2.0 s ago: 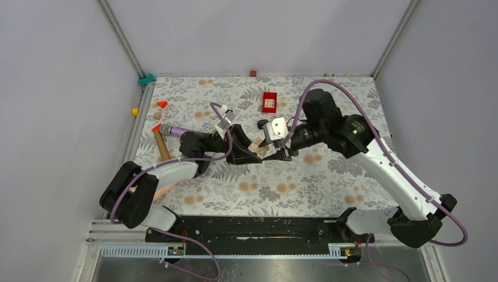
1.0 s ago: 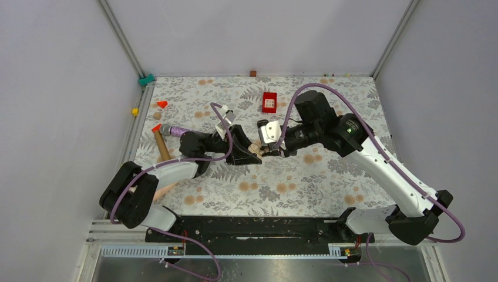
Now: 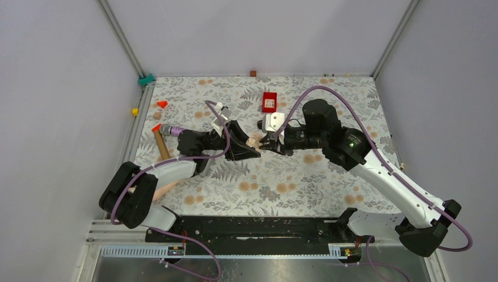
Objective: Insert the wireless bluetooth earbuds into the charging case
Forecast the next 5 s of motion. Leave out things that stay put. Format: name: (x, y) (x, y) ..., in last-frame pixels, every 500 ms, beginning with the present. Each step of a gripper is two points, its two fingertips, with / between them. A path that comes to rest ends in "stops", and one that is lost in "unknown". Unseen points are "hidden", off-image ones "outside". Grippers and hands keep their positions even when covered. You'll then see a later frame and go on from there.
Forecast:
peach earbud charging case: (254, 142) (254, 139) (254, 139) (254, 139) (254, 140) (254, 141) (254, 143) (254, 145) (255, 146) (256, 156) (259, 162)
robot's left gripper: (262, 149)/(261, 154) (261, 147)/(260, 152) (261, 146)/(260, 151) (261, 147)/(260, 151) (261, 148)/(259, 152) (261, 148)/(259, 152) (261, 150)/(259, 155) (261, 152)/(259, 157) (261, 153)/(259, 157) (262, 164)/(260, 169) (265, 170)/(262, 175)
robot's right gripper: (259, 146)/(260, 141) (260, 144)/(260, 139) (259, 142)/(261, 134) (260, 144)/(262, 131) (260, 141)/(263, 126) (260, 141)/(263, 126) (263, 143)/(263, 137) (260, 145)/(260, 143) (262, 141)/(262, 138) (278, 169)/(275, 158) (272, 175)/(268, 163)

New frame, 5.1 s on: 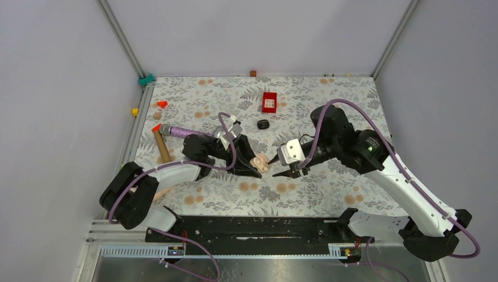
robot's right gripper: (272, 175)/(268, 164) (267, 173)/(263, 162) (265, 170)/(263, 163) (266, 169)/(264, 164) (267, 165)/(265, 160) (268, 165)/(267, 160) (268, 167)/(266, 163) (265, 166)/(264, 162) (263, 166)/(262, 161) (265, 170)/(262, 157) (266, 168)/(262, 138)

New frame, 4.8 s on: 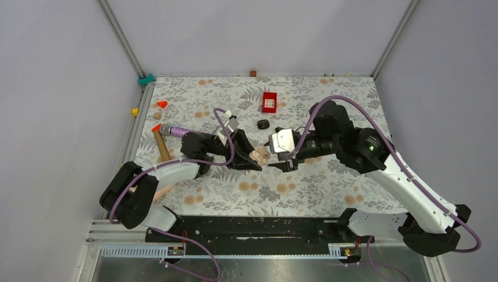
peach earbud charging case: (260, 156) (260, 156) (259, 156) (259, 156) (259, 156) (259, 156) (259, 155) (260, 155) (271, 139) (285, 136) (293, 141)
robot's left gripper: (265, 163)/(263, 167) (265, 162)/(263, 167) (265, 162)/(262, 166) (265, 162)/(262, 167) (264, 162)/(262, 167) (264, 163)/(262, 167) (265, 161)/(262, 166) (266, 159)/(265, 164) (273, 147)/(273, 151) (284, 138)/(287, 139) (290, 149)/(294, 148)
robot's right gripper: (268, 165)/(264, 145) (261, 161)/(261, 131) (259, 157)/(261, 129) (262, 150)/(267, 121) (264, 153)/(268, 125) (263, 155)/(267, 126) (271, 138)/(284, 113) (265, 150)/(273, 124) (290, 125)/(309, 104) (304, 115)/(327, 103) (303, 119)/(326, 107)

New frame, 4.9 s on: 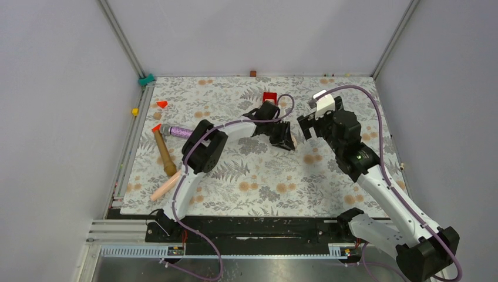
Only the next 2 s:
robot's left gripper: (290, 149)/(294, 149) (290, 148)/(297, 147) (275, 148)/(290, 148) (191, 104)/(211, 112) (160, 134)/(187, 144)
robot's right gripper: (303, 119)/(326, 107) (303, 118)/(326, 106) (307, 117)/(330, 106) (320, 126)/(340, 114) (326, 153)/(351, 138)

